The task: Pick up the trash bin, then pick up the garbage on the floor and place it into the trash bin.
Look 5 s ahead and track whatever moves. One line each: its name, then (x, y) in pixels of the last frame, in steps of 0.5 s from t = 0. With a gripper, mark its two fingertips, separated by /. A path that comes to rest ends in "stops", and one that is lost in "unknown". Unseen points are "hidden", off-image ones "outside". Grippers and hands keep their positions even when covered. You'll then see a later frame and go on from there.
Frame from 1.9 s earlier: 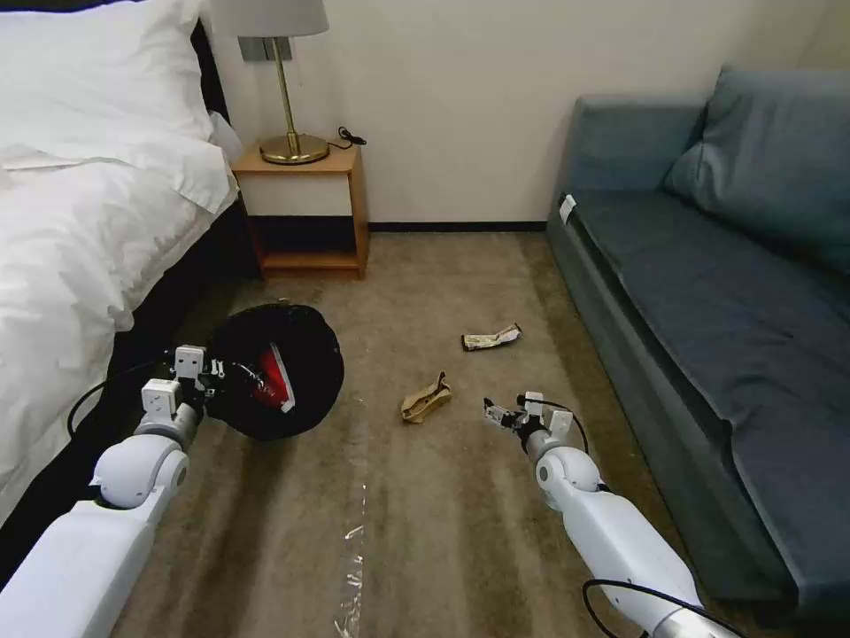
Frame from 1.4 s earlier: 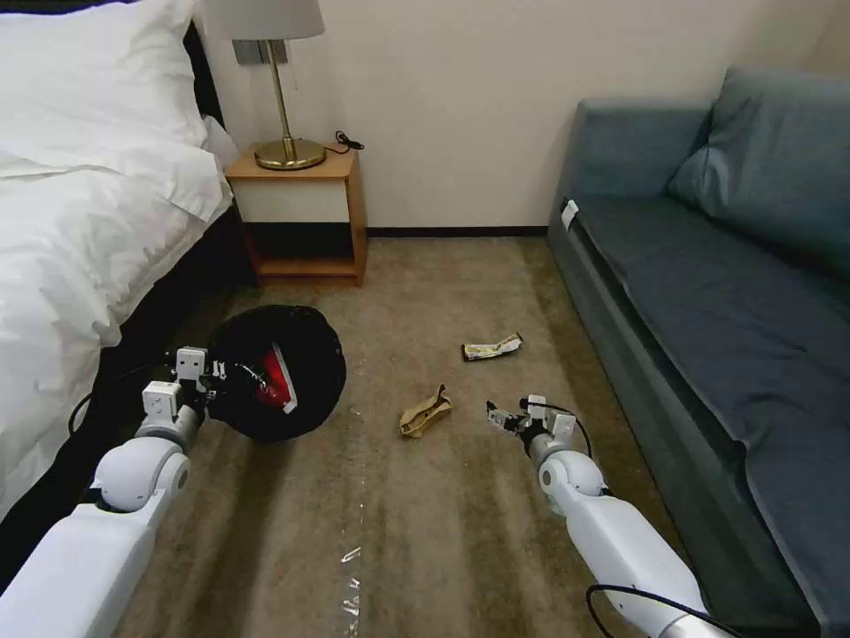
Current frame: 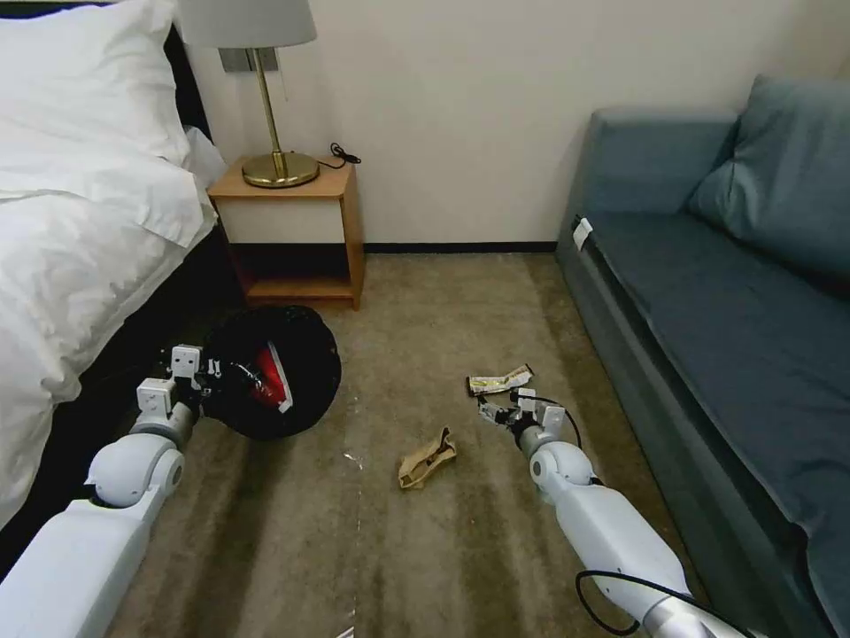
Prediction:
trash bin with black liner: (271, 372) (273, 373) (274, 374) (275, 376) (276, 378) (276, 379) stops
crumpled brown paper bag: (426, 461) (427, 481) (427, 504) (427, 521) (428, 533) (428, 533) (428, 533) (428, 533) (422, 531) stops
yellow and white snack wrapper: (499, 383) (501, 397) (505, 412) (507, 422) (509, 431) stops
robot's left gripper: (217, 347)/(218, 347) (218, 348)/(218, 348) (221, 350)/(221, 350) (221, 351)/(222, 351) (222, 353)/(223, 353) (221, 350)/(221, 350) (222, 355)/(223, 355) stops
robot's right gripper: (517, 403)/(479, 398) (516, 404)/(479, 399) (517, 404)/(480, 399) (513, 404)/(476, 399) (507, 418)/(470, 417) (501, 462)/(463, 470) (469, 499)/(434, 516) (460, 511)/(426, 530) (453, 518)/(421, 535) (431, 519)/(417, 527) (423, 524)/(423, 524)

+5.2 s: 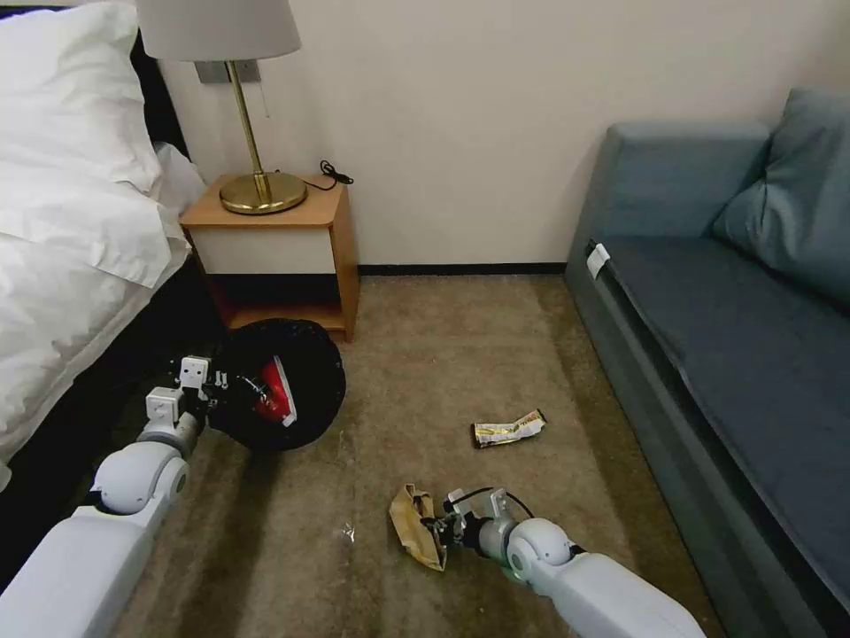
trash bin with black liner: (276, 384) (278, 385) (292, 384) (312, 376) (319, 368) (316, 372) (305, 371) (302, 370) (299, 374) (296, 383) (300, 391)
crumpled brown paper bag: (417, 528) (420, 493) (422, 407) (364, 350) (331, 351) (329, 392) (305, 405) (299, 405) (292, 409) (287, 418) (292, 425)
robot's left gripper: (225, 360)/(225, 360) (225, 360)/(226, 361) (241, 363)/(242, 363) (263, 356)/(264, 356) (269, 353)/(270, 353) (264, 356)/(265, 356) (254, 353)/(255, 353) (247, 351)/(248, 351) (242, 353)/(243, 353) (242, 359)/(243, 360) (250, 368)/(251, 368)
robot's right gripper: (423, 521)/(423, 521) (426, 491)/(426, 491) (433, 398)/(432, 398) (367, 335)/(367, 335) (341, 347)/(340, 347) (351, 351)/(329, 354) (386, 346)/(348, 349) (443, 349)/(407, 347) (485, 365)/(450, 360) (516, 407)/(479, 405) (537, 425)/(500, 421)

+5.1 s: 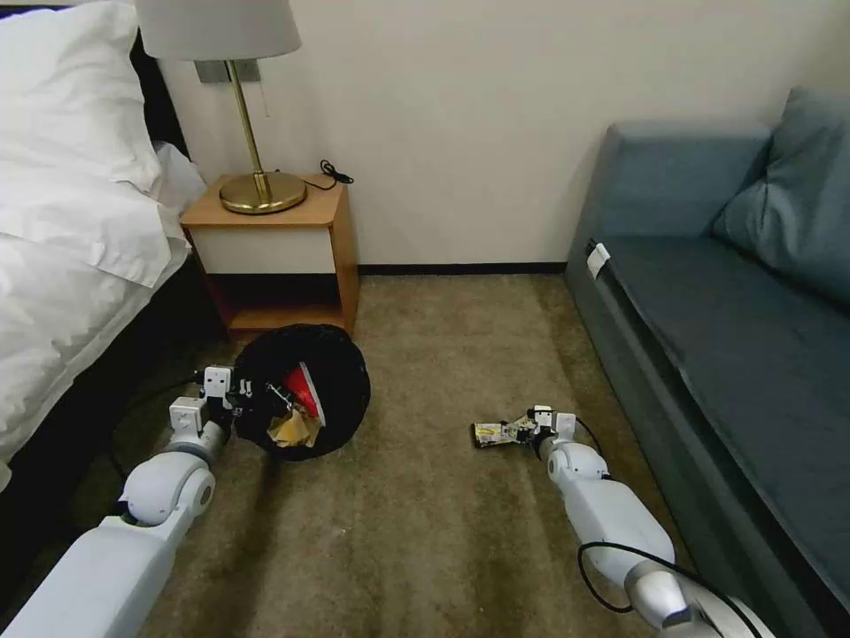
trash bin with black liner: (301, 392) (303, 392) (305, 390) (308, 387) (310, 386) (311, 386) (312, 387) (321, 379) (327, 371) stops
crumpled brown paper bag: (294, 427) (296, 428) (299, 426) (302, 423) (304, 421) (306, 421) (308, 421) (316, 415) (324, 407) stops
yellow and white snack wrapper: (509, 431) (509, 431) (507, 430) (506, 430) (505, 428) (505, 424) (505, 420) (500, 379) (468, 318) (415, 272) (364, 281)
robot's left gripper: (249, 369)/(250, 369) (251, 369)/(252, 369) (255, 366)/(255, 366) (259, 364)/(259, 364) (256, 363)/(257, 363) (258, 360)/(258, 360) (261, 362)/(261, 362) (271, 356)/(271, 356) stops
robot's right gripper: (541, 427)/(504, 423) (547, 432)/(510, 427) (540, 435)/(504, 429) (527, 438)/(493, 431) (512, 437)/(483, 431) (502, 436)/(494, 434) (502, 436)/(502, 436) (511, 400)/(511, 400) (472, 335)/(472, 335) (429, 292)/(428, 292) (363, 310)/(362, 310)

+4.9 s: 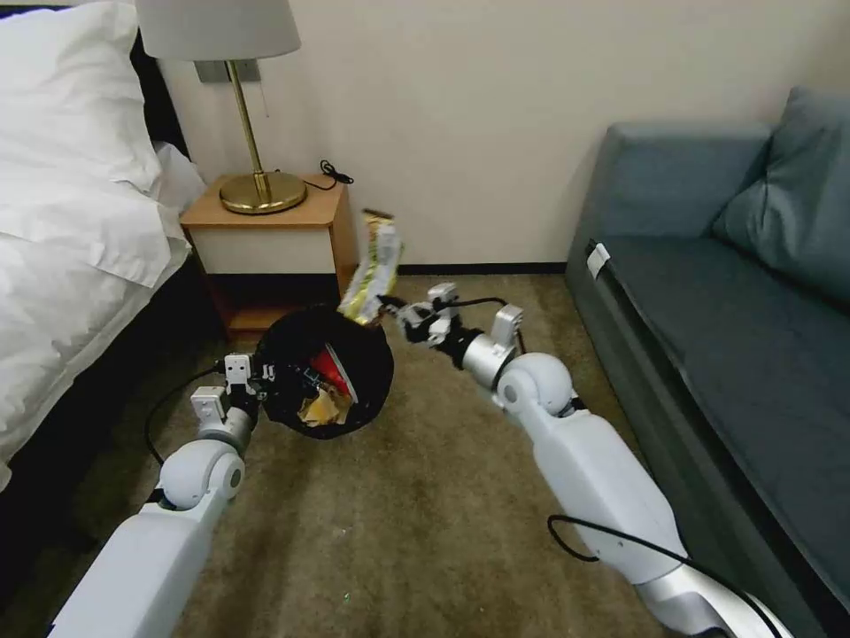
trash bin with black liner: (325, 372) (323, 371) (316, 369) (314, 362) (312, 359) (283, 384) (272, 393) (270, 403) stops
crumpled brown paper bag: (323, 407) (323, 407) (317, 404) (317, 398) (326, 381) (298, 393) (287, 400) (284, 411) (283, 413) (283, 408) (283, 400)
yellow and white snack wrapper: (372, 268) (333, 332) (316, 360) (311, 361) (304, 354) (275, 371) (262, 381) (260, 392) (259, 396) (259, 392) (260, 386)
robot's left gripper: (272, 354)/(273, 354) (272, 356)/(272, 356) (265, 354)/(266, 354) (262, 358)/(263, 358) (265, 372)/(265, 372) (222, 412)/(222, 412) (225, 410)/(225, 409) (226, 420)/(227, 419) (215, 443)/(233, 425) (186, 453)/(230, 420) (166, 446)/(217, 416)
robot's right gripper: (377, 300)/(377, 300) (344, 356)/(344, 356) (341, 349)/(320, 362) (363, 313)/(324, 333) (402, 300)/(364, 312) (409, 313)/(372, 325) (409, 324)/(373, 336) (402, 333)/(366, 347) (400, 338)/(363, 351) (406, 337)/(370, 348) (411, 334)/(375, 345)

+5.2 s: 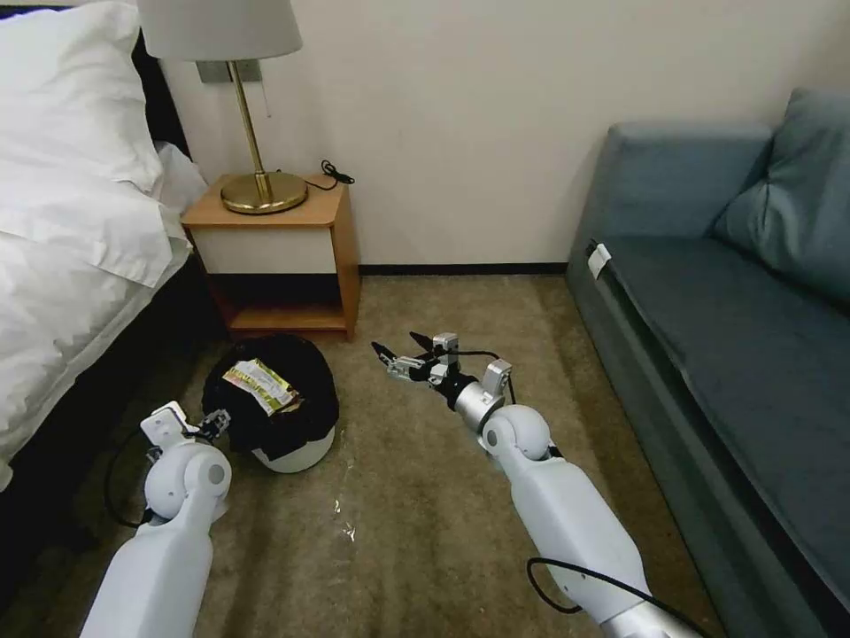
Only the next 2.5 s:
robot's left gripper: (166, 444)/(219, 414) (146, 437)/(205, 409) (136, 360)/(202, 345) (160, 332)/(227, 333) stops
robot's right gripper: (411, 336)/(375, 347) (412, 340)/(375, 351) (436, 321)/(398, 325) (488, 309)/(451, 305) (504, 307)/(466, 300) (503, 307)/(466, 301)

